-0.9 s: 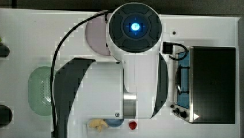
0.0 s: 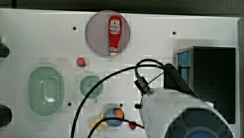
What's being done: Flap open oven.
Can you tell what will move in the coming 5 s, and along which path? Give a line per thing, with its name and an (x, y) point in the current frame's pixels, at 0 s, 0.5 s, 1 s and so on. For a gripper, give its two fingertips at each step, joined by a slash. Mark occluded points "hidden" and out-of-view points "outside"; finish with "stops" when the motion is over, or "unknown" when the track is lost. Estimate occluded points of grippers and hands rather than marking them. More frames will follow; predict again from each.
blue oven door with black handle: (183, 79) (183, 79) (183, 79) (183, 79) (183, 79) (183, 79) (183, 79) (182, 79) (173, 79) (163, 79) (162, 78)
gripper: (155, 104)/(145, 89) (150, 99)/(144, 92) (174, 92)/(166, 87) (196, 87)/(189, 85) (192, 87)/(185, 86) (190, 83)/(183, 82) (189, 83)/(183, 83) (181, 80)/(175, 80) (165, 78)/(160, 78) (151, 80)/(146, 81) (148, 81)/(144, 81)

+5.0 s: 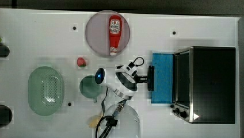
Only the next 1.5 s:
gripper: (148, 81)/(144, 81) (142, 76)/(137, 74) (134, 69)/(129, 65) (135, 82)/(131, 77)

